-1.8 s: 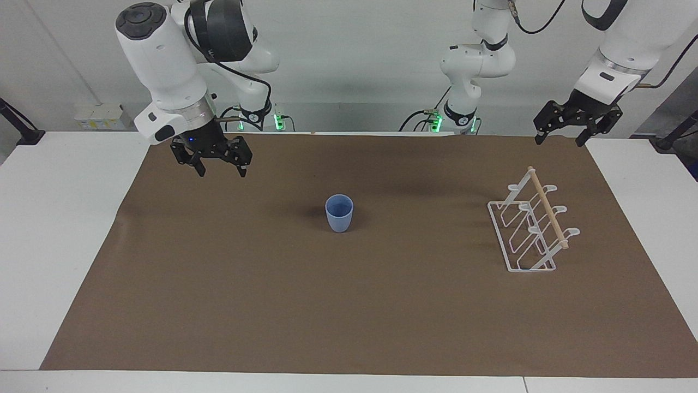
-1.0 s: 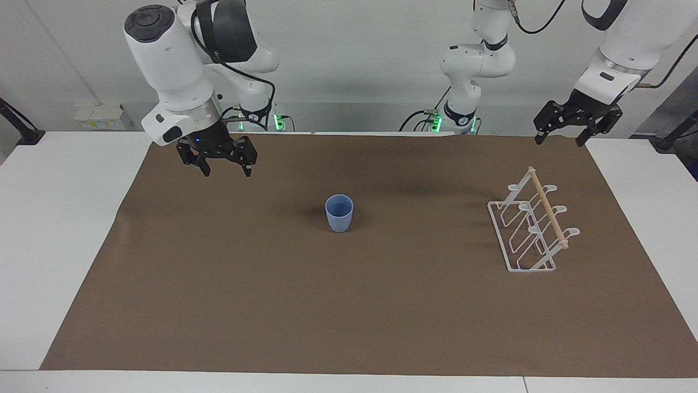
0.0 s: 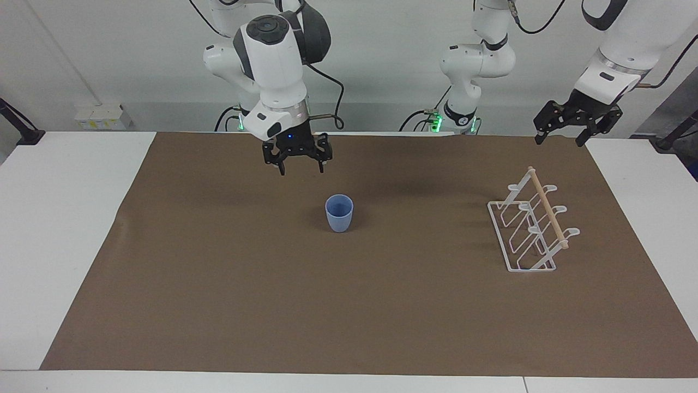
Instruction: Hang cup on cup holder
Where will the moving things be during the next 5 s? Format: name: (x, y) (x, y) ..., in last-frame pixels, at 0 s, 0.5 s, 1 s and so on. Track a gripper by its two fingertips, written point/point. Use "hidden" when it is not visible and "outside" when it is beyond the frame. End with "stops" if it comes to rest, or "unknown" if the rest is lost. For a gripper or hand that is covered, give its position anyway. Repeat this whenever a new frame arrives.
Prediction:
robot's right gripper: (293, 184)/(327, 182) (297, 189)/(329, 189) (300, 198)/(331, 198) (303, 202)/(333, 203) (305, 203)/(335, 204) (305, 205)/(335, 207) (310, 207)/(332, 210) (315, 209)/(328, 210) (319, 210)/(325, 210) (323, 211)/(324, 211) (326, 210)/(328, 210)

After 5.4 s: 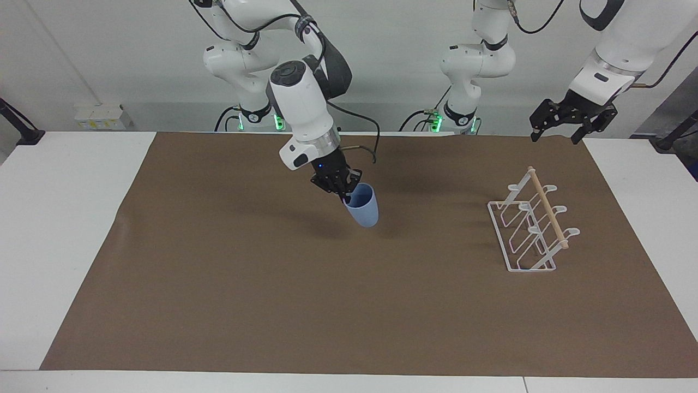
blue plastic cup: (362, 204) (405, 173) (437, 143) (460, 127) (466, 121) (469, 117) stops
robot's left gripper: (536, 138)/(574, 140) (535, 138)/(573, 140) (515, 137)/(555, 143) (500, 128)/(533, 151) (500, 123)/(521, 152) (496, 121)/(510, 150) (484, 113)/(494, 143) (477, 110)/(486, 139) (472, 113)/(480, 136) (472, 116)/(479, 139) (473, 120)/(481, 142)
robot's right gripper: (345, 201)/(347, 201) (385, 177)/(387, 176) (422, 146)/(423, 145) (437, 135)/(438, 134) (448, 127)/(450, 126) (448, 126)/(449, 125) (455, 123)/(457, 121) stops

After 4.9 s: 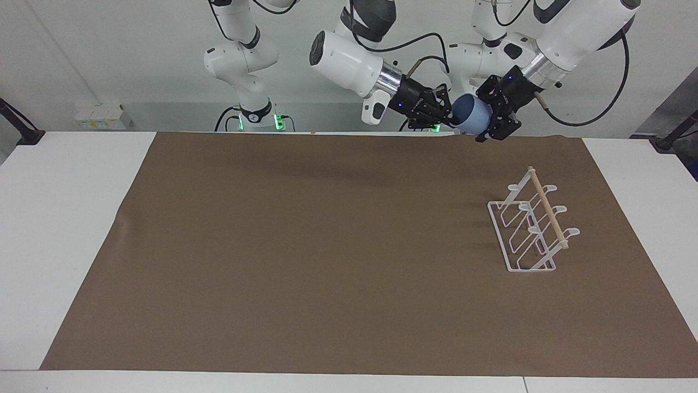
blue plastic cup: (473, 115) (473, 120) (495, 129) (521, 141) (539, 164) (558, 200) (577, 218) (568, 216) (559, 214) (549, 221) (519, 241)
robot's left gripper: (472, 118)/(480, 140) (477, 123)/(484, 144) (504, 128)/(513, 149) (530, 136)/(545, 154) (548, 157)/(561, 175) (566, 192)/(577, 211) (589, 211)/(599, 231) (585, 208)/(595, 228) (573, 205)/(581, 225) stops
robot's right gripper: (456, 124)/(458, 122) (452, 125)/(466, 113) (443, 133)/(464, 114) (420, 155)/(445, 132) (400, 174)/(425, 151) (349, 181)/(374, 163) (279, 182)/(306, 170) (239, 170)/(267, 165) (212, 163)/(252, 158) (189, 148)/(229, 149) (170, 137)/(210, 140)

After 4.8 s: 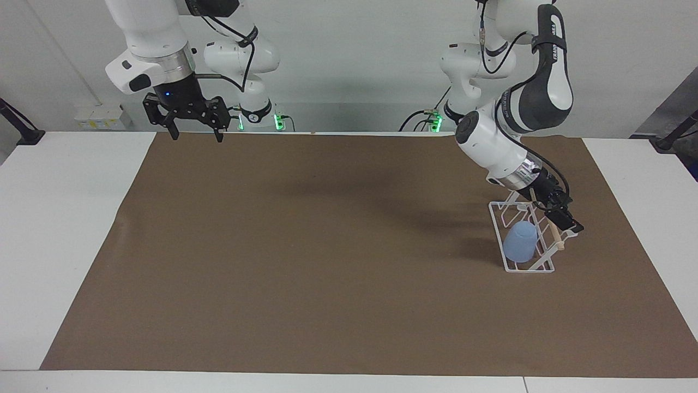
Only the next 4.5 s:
robot's left gripper: (571, 202)/(581, 228) (565, 194)/(580, 219) (533, 166)/(561, 186) (512, 161)/(548, 171) (523, 151)/(561, 157) (536, 146)/(574, 150) (537, 145)/(575, 149) (537, 145)/(576, 149) (545, 145)/(583, 149) (547, 145)/(585, 149)
robot's right gripper: (178, 137)/(219, 139) (165, 137)/(204, 142) stops

